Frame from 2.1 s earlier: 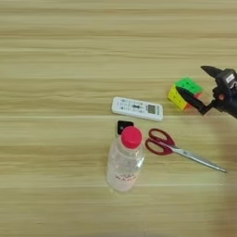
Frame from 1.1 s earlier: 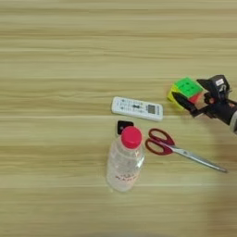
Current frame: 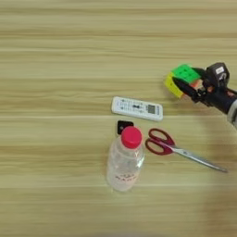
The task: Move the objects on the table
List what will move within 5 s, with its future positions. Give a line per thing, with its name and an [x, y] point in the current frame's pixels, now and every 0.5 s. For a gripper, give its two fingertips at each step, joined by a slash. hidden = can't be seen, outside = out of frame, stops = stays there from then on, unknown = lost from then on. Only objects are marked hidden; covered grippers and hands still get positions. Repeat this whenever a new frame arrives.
Rubik's cube: [183, 81] [168, 89] [173, 149] [170, 173] [169, 176] stops
clear bottle with red cap: [126, 160] [126, 160] [126, 160] [126, 160] [126, 160] [126, 160] [126, 160] [127, 153] [130, 118] [144, 94] [176, 87]
black robot gripper: [172, 77]/[189, 68] [161, 93]/[173, 72] [171, 158]/[168, 128] [168, 185]/[163, 152] [165, 182]/[160, 144] [154, 157]/[152, 111] [139, 179]/[132, 128] [121, 170]/[119, 127] [121, 129]/[128, 98] [134, 101]/[146, 79] [165, 91]/[179, 74]

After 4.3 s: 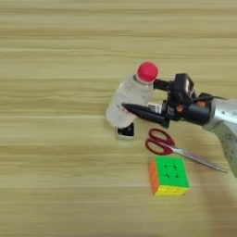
clear bottle with red cap: [131, 96] [163, 90] [195, 83] [206, 81] [204, 83] [206, 81] stops
black robot gripper: [122, 105]/[133, 81] [153, 95]/[166, 76] [183, 85]/[199, 70] [193, 83]/[211, 69] [187, 87]/[211, 70] [188, 76]/[216, 57] [194, 61]/[222, 43] [181, 64]/[205, 34] [172, 122]/[179, 81] [170, 180]/[164, 132] [168, 202]/[160, 154]

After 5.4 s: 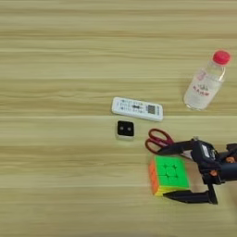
Rubik's cube: [169, 176] [169, 175] [146, 170] [123, 165] [103, 161] [102, 157] stops
black robot gripper: [163, 195]/[157, 153] [162, 191]/[160, 158] [140, 187]/[137, 153] [117, 183]/[114, 148] [99, 181]/[96, 144] [91, 153]/[90, 110] [104, 111]/[114, 76] [115, 133]/[124, 99] [127, 155]/[133, 121] [118, 149]/[125, 121] [117, 144]/[122, 124]

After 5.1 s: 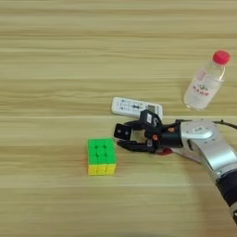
small black and silver camera: [122, 134] [121, 130] [141, 143] [147, 164] [152, 182] stops
black robot gripper: [117, 143]/[122, 124] [116, 139]/[121, 120] [135, 153]/[140, 131] [143, 177]/[144, 152] [149, 197]/[146, 169] [148, 185]/[144, 149] [153, 172]/[152, 134] [163, 165]/[166, 131] [161, 163]/[165, 130] [152, 165]/[156, 130] [147, 161]/[151, 128]

